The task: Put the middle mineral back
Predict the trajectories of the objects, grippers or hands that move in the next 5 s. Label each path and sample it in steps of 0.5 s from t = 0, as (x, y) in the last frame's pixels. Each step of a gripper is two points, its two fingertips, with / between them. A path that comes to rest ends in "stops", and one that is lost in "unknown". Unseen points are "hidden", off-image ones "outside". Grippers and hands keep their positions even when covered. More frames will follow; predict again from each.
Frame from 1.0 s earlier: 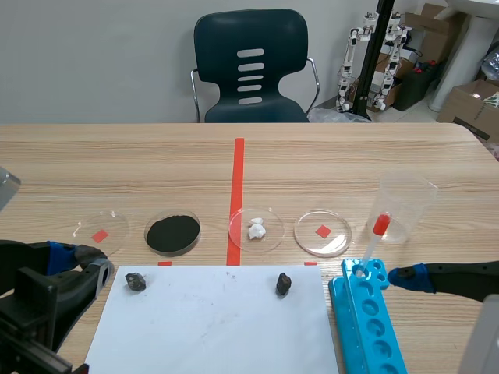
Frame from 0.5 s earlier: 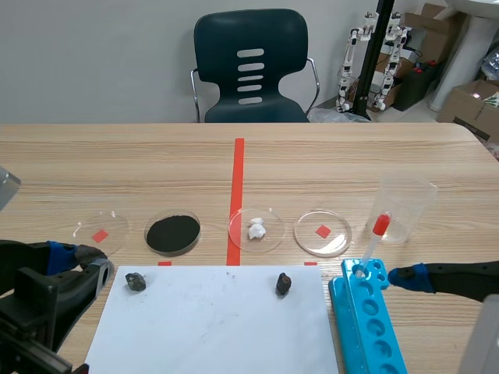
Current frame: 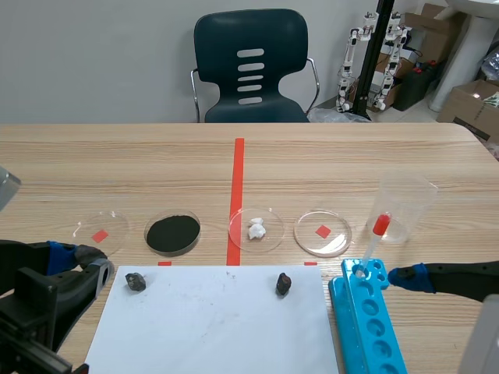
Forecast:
dark brown mineral: (91, 258) (104, 256) (149, 281) hidden hidden hidden hidden hidden (207, 284) stops
robot's left gripper: (82, 258)/(101, 266) (96, 255)/(114, 263) (141, 284)/(158, 290) (198, 283)/(215, 286) (203, 270)/(218, 273) (203, 277)/(218, 280) (197, 275)/(212, 277) (197, 283)/(212, 285) (173, 275)/(225, 283) (169, 273)/(228, 282) (179, 274)/(240, 281)

